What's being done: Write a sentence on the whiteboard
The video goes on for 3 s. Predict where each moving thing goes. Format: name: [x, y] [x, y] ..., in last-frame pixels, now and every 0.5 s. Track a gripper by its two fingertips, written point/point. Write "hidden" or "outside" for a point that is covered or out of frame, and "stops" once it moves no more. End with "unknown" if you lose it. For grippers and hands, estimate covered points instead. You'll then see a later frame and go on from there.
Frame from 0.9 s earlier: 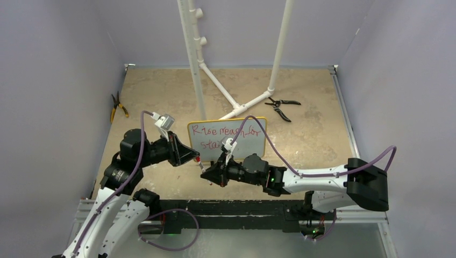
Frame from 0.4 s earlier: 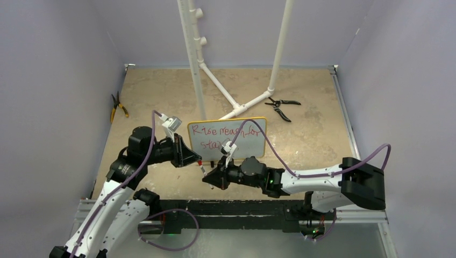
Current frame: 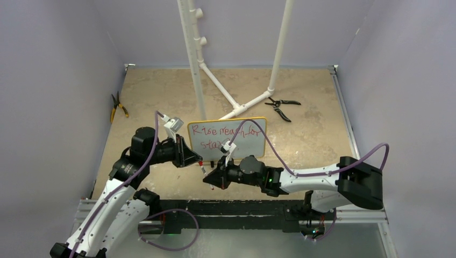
white marker with red cap: [205, 173] [205, 172] [204, 169] [203, 164] [211, 161] [222, 172] [230, 184]
robot's left gripper: [201, 159]/[202, 160] [201, 158]/[203, 159] [201, 157]/[203, 158] [199, 152]/[201, 153] [182, 127]/[196, 130] [162, 112]/[181, 110] [144, 116]/[167, 110]
robot's right gripper: [204, 177]/[204, 177] [204, 175]/[204, 175] [204, 171]/[204, 171] [202, 167]/[202, 167] [209, 158]/[209, 158] [225, 178]/[226, 177] [214, 168]/[231, 155]

